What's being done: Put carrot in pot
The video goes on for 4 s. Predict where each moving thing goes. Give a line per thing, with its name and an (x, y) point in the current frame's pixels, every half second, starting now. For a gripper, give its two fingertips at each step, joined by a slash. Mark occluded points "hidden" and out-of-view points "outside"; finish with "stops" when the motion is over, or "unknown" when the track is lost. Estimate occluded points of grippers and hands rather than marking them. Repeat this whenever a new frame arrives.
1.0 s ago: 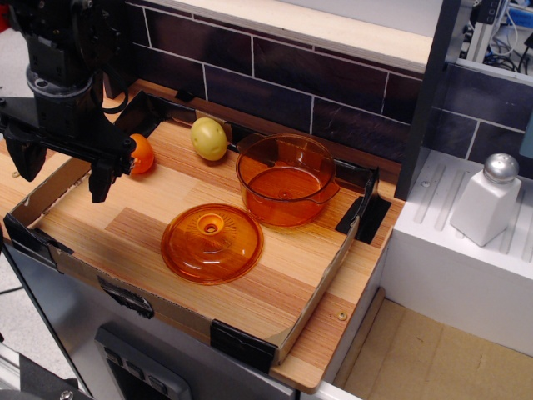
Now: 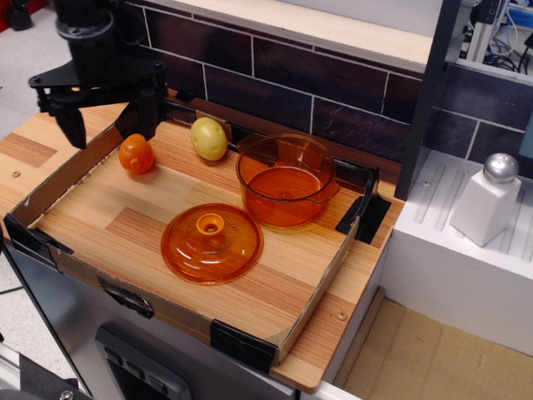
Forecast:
orange toy carrot: (137, 153) (137, 153) (137, 154) (135, 147) (160, 134) (231, 126) (292, 137) (272, 183) (273, 193)
black robot gripper: (81, 148)/(149, 138) (97, 162)/(159, 151) (111, 171)/(164, 161) (114, 165)/(161, 157) (139, 154)/(187, 145) (208, 147)/(259, 138) (270, 155)/(316, 148) (252, 150)/(311, 141) (216, 47)/(283, 33)

